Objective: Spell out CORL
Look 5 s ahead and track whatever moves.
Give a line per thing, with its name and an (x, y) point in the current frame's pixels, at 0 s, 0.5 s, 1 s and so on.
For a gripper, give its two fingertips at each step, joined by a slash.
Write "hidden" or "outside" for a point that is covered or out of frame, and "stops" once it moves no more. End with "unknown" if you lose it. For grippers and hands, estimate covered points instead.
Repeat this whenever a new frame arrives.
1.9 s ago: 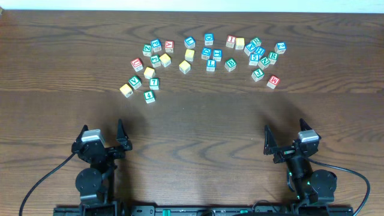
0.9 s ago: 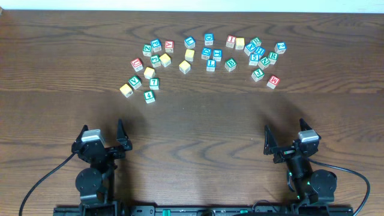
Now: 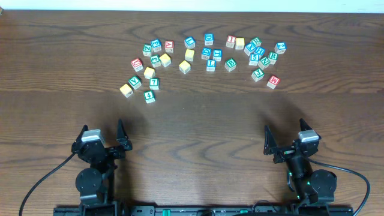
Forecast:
robot's left gripper: (88, 127)/(119, 121) (90, 126)/(121, 122) (94, 113)/(126, 111) (97, 88)/(128, 86) (97, 73)/(128, 72) (102, 65)/(132, 66) (115, 56)/(142, 58) (127, 69)/(150, 70) (128, 71)/(151, 71) (126, 71)/(150, 71) (138, 59)/(164, 61)
robot's right gripper: (266, 126)/(298, 120) (266, 126)/(298, 120) (266, 126)/(298, 120) (266, 126)/(298, 120) (266, 126)/(298, 120) (266, 126)/(298, 120) (266, 126)/(298, 120) (266, 126)/(298, 120) (266, 126)/(298, 118) (270, 114)/(304, 103) (267, 94)/(298, 85)

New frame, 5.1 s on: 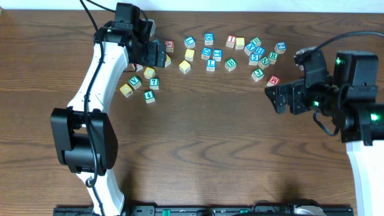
yellow C block: (149, 73) (149, 73) (149, 73) (149, 73) hidden hidden hidden (172, 91) hidden hidden hidden
robot's left gripper: (138, 56)/(164, 59) (140, 65)/(159, 67) (143, 71)/(155, 72) (144, 71)/(155, 72) (146, 73)/(153, 74) (146, 73)/(153, 74) (145, 69)/(152, 69) (172, 94)/(179, 94) (187, 91)/(194, 91) (188, 92)/(194, 92) (186, 89)/(193, 89)
robot's right gripper: (266, 90)/(297, 80) (261, 89)/(290, 80) stops

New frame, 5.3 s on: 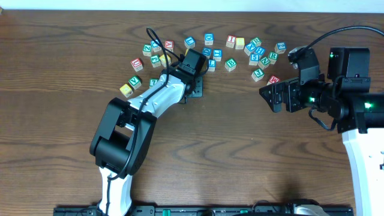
robot's left gripper: (187, 88)/(193, 88) (185, 88)/(194, 88) (185, 88)/(194, 88) (167, 72)/(185, 72) (123, 82)/(153, 79) (119, 81)/(151, 78) (141, 45)/(169, 45) (171, 53)/(193, 55) (176, 51)/(197, 55) (178, 52)/(195, 55) (179, 49)/(195, 53)
robot's right gripper: (261, 91)/(290, 82) (261, 91)/(290, 82) (261, 91)/(290, 82) (261, 89)/(290, 80) (258, 88)/(287, 81) (248, 80)/(279, 76) (250, 68)/(282, 67) (259, 76)/(291, 78) stops

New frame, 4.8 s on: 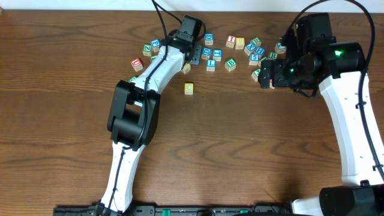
robot's left gripper: (179, 51)/(195, 54) (180, 55)/(195, 58) (183, 55)/(192, 57) (184, 56)/(191, 57) (183, 48)/(190, 49) (200, 84)/(208, 86) (201, 86)/(208, 86) (197, 91)/(204, 92) stops

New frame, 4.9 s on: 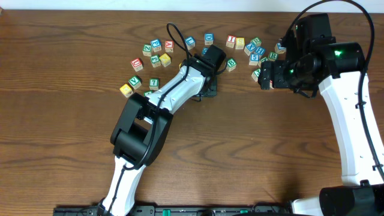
robot's left gripper: (196, 90)/(207, 90) (196, 88)/(208, 89) (189, 70)/(201, 71) (146, 60)/(161, 58) (124, 66)/(146, 64) stops
robot's right gripper: (260, 80)/(292, 82) (260, 80)/(292, 82) (259, 79)/(292, 80) (258, 75)/(290, 76) (256, 70)/(287, 72) (255, 67)/(287, 69) (255, 65)/(286, 70) (254, 65)/(285, 70) (254, 67)/(284, 72) stops

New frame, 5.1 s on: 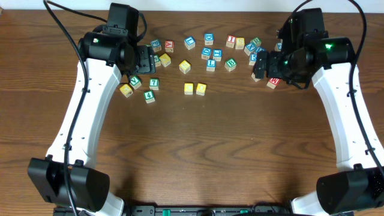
robot's right gripper: (255, 70)/(285, 73) (264, 56)/(297, 60) (287, 44)/(317, 55) (277, 41)/(300, 50) (273, 49)/(289, 56) (268, 55)/(283, 61) (269, 51)/(283, 56) (271, 50)/(283, 54) (270, 56)/(280, 59) (272, 58)/(278, 60) (277, 45)/(284, 48)

